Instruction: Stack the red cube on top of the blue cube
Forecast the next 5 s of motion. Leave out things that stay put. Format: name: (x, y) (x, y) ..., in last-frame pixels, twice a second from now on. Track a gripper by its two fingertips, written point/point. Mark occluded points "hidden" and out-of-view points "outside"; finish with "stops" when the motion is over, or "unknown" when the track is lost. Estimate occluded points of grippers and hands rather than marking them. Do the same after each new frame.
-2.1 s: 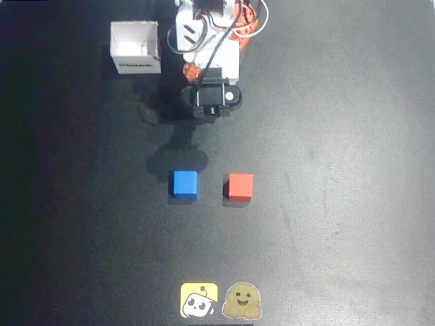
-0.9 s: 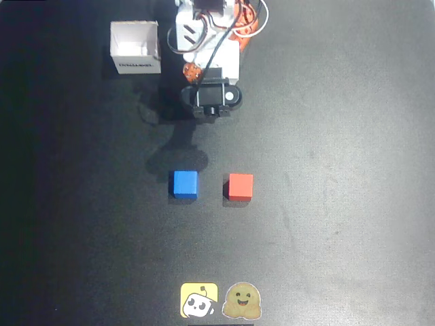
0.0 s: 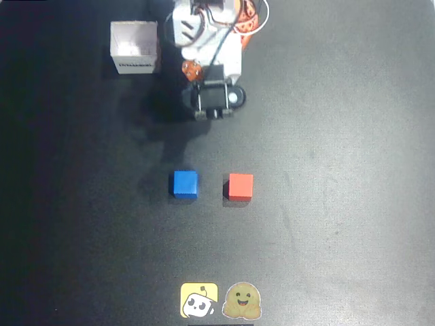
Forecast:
red cube: (241, 187) (241, 187) (241, 187) (241, 187) (241, 187) (237, 182) (231, 173) (217, 161) (194, 146) (187, 142) (187, 141)
orange and white gripper: (209, 117)/(215, 117) (218, 149)/(235, 147) (217, 168)/(247, 166) (219, 179)/(254, 174) (223, 188)/(255, 184) (222, 186)/(251, 183) (218, 177)/(244, 175) (205, 164)/(230, 164) (182, 149)/(207, 151) (174, 143)/(199, 147) (175, 143)/(200, 147)

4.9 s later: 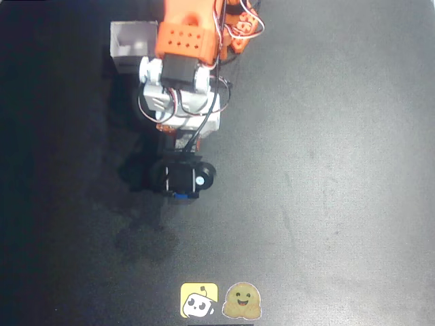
red cube: (188, 137) (187, 156) (186, 174) (184, 176) stops
orange and white gripper: (175, 140)/(200, 143) (174, 157)/(200, 160) (173, 175)/(199, 177) (171, 176)/(197, 179) (168, 178)/(194, 181) (168, 178)/(194, 181) (170, 179)/(196, 181) (171, 179)/(197, 181) (162, 177)/(198, 181) (162, 172)/(199, 175) (193, 149)/(206, 150)

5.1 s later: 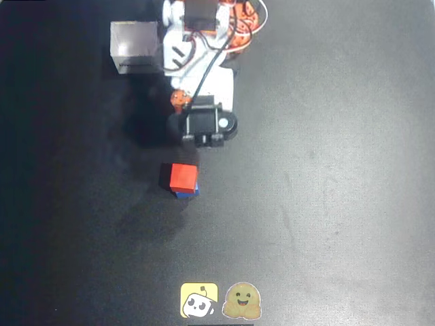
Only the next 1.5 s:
orange and white gripper: (199, 144)/(207, 145) (205, 144)/(211, 145) (209, 127)/(215, 128) (208, 121)/(214, 121)

